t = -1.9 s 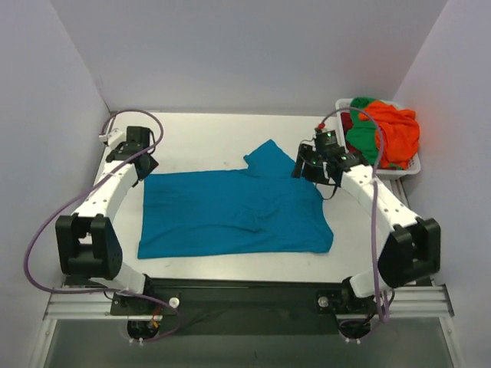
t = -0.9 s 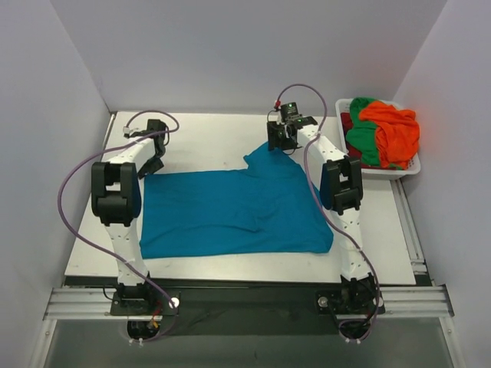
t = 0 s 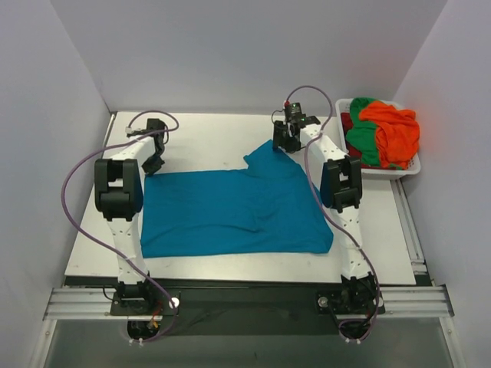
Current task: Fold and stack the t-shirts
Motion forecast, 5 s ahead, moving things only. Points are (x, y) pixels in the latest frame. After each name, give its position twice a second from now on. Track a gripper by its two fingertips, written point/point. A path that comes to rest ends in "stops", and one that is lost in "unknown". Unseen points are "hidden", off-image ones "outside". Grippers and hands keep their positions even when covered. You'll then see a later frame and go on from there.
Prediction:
teal t-shirt: (238, 208) (238, 208) (241, 203) (242, 196) (241, 198) (240, 204) (240, 207) stops
left gripper: (147, 176)/(163, 163) (148, 176)/(153, 173) (152, 169)/(157, 167) (154, 160)/(159, 158) (156, 164)/(160, 160) (153, 175)/(156, 171) (150, 184)/(153, 180) (150, 192)/(153, 188) (153, 198)/(160, 191) (158, 202)/(173, 190) (163, 205)/(184, 189)
right gripper: (275, 150)/(288, 152) (279, 153)/(285, 153) (289, 147)/(295, 148) (296, 144)/(301, 146) (304, 157)/(310, 159) (307, 174)/(313, 176) (307, 185)/(314, 188) (309, 193)/(316, 197) (299, 194)/(309, 196) (282, 185)/(298, 187) (267, 177)/(288, 179)

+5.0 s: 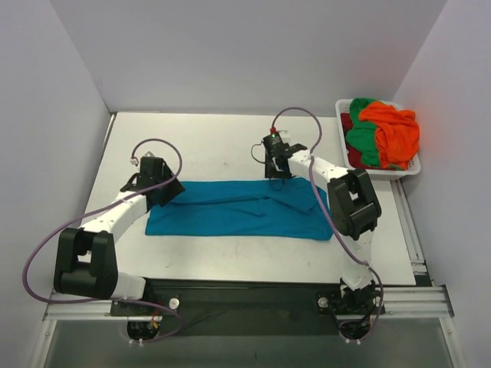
left gripper: (163, 205)/(184, 189) (164, 207)/(186, 191) (164, 207)/(186, 191) (164, 207)/(186, 192) (165, 208)/(187, 192) (165, 208)/(187, 192) (165, 211)/(187, 195) (166, 212)/(188, 195) (168, 214)/(190, 198) (175, 221)/(196, 208) (188, 224)/(209, 218)
right gripper: (266, 177)/(288, 179) (266, 180)/(285, 180) (265, 182)/(284, 183) (265, 192)/(283, 194) (260, 209)/(277, 214) (258, 211)/(275, 215) (253, 209)/(271, 215) (281, 196)/(300, 206) (289, 213)/(309, 221) (289, 222)/(309, 227) (297, 213)/(316, 220)

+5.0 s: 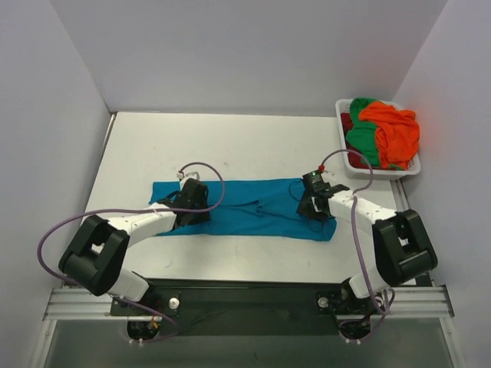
teal t-shirt: (241, 209) (244, 202) (248, 212) (247, 213) (245, 217) (250, 208) (254, 200) stops
left gripper: (189, 225)/(210, 219) (209, 234)/(228, 231) (233, 239)/(259, 238) (213, 221)/(236, 219) (207, 241)/(227, 241) (211, 220)/(234, 217) (213, 179)/(238, 173) (211, 168)/(235, 161) (209, 156)/(233, 149) (200, 174)/(224, 166) (190, 226)/(212, 218)
right gripper: (298, 212)/(317, 220) (291, 181)/(309, 183) (266, 162)/(287, 162) (271, 157)/(294, 160) (263, 176)/(286, 179) (265, 158)/(287, 162) (264, 154)/(287, 158) (267, 167)/(290, 172) (271, 180)/(293, 186) (272, 200)/(292, 205) (267, 234)/(286, 241)

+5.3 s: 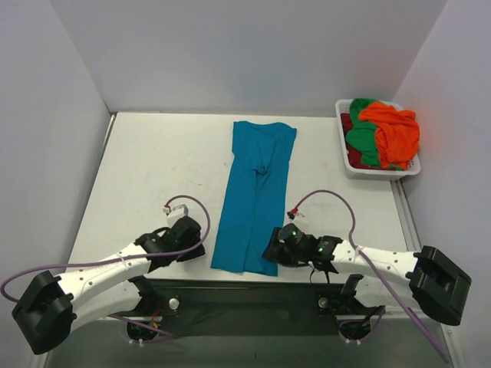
teal t-shirt: (255, 196) (255, 196) (255, 196) (257, 200) (261, 207) (261, 192) (261, 182) (261, 180) stops
left gripper: (183, 261)/(204, 253) (186, 265)/(208, 257) (203, 267)/(214, 261) (213, 271)/(218, 267) (222, 278)/(227, 273) (230, 241)/(235, 237) (232, 202)/(237, 198) (234, 192)/(238, 189) (232, 184)/(236, 181) (225, 178)/(240, 172) (233, 188)/(252, 185)
right gripper: (264, 257)/(282, 265) (268, 264)/(286, 275) (273, 267)/(283, 274) (281, 271)/(287, 275) (295, 269)/(300, 275) (288, 235)/(292, 240) (286, 197)/(290, 201) (283, 190)/(288, 193) (285, 184)/(291, 187) (282, 176)/(297, 183) (264, 184)/(283, 185)

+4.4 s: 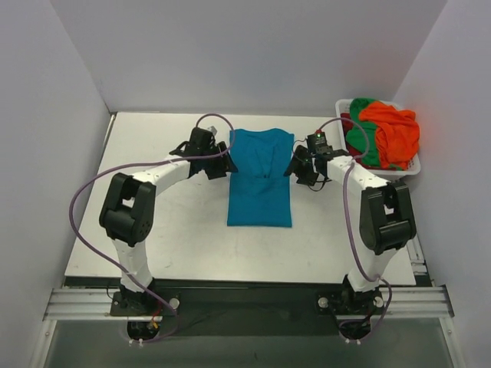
teal t-shirt: (261, 178) (261, 177) (259, 178) (254, 184) (248, 200) (249, 206) (249, 206) (249, 206) (249, 206) (249, 206) (250, 212)
left gripper: (223, 176)/(238, 170) (232, 186)/(250, 184) (232, 194)/(249, 190) (226, 204)/(242, 200) (213, 220)/(230, 215) (203, 228)/(221, 221) (196, 253)/(214, 246) (204, 262)/(220, 255) (214, 263)/(225, 259) (217, 263)/(223, 260) (216, 268)/(220, 265)
right gripper: (285, 175)/(298, 182) (267, 182)/(285, 184) (260, 184)/(279, 186) (254, 190)/(274, 192) (257, 202)/(275, 205) (272, 207)/(286, 212) (282, 241)/(296, 247) (283, 250)/(295, 257) (281, 252)/(290, 258) (281, 254)/(288, 258) (281, 261)/(285, 265)

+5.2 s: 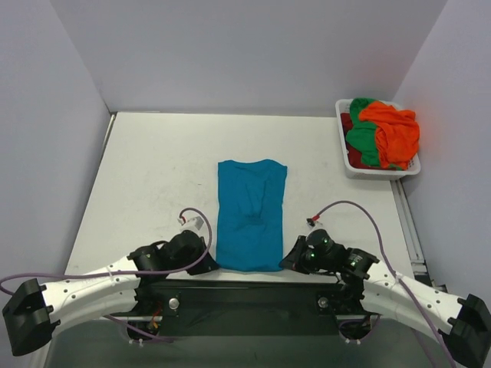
teal t-shirt: (250, 215) (251, 209) (255, 189) (254, 180) (249, 175) (246, 173) (247, 181) (248, 207) (249, 225) stops
left gripper: (215, 270)/(219, 267) (222, 247)/(226, 244) (224, 193)/(228, 190) (218, 175)/(222, 172) (210, 162)/(217, 156) (205, 157)/(211, 149) (206, 173)/(213, 165) (207, 202)/(216, 196) (213, 219)/(222, 215) (215, 207)/(223, 204) (211, 203)/(218, 200)
right gripper: (280, 265)/(285, 268) (279, 243)/(283, 247) (285, 185)/(290, 189) (268, 155)/(274, 158) (271, 147)/(282, 153) (259, 161)/(276, 164) (243, 184)/(263, 183) (243, 210)/(263, 209) (251, 223)/(271, 223) (263, 209)/(281, 212) (268, 198)/(284, 201)

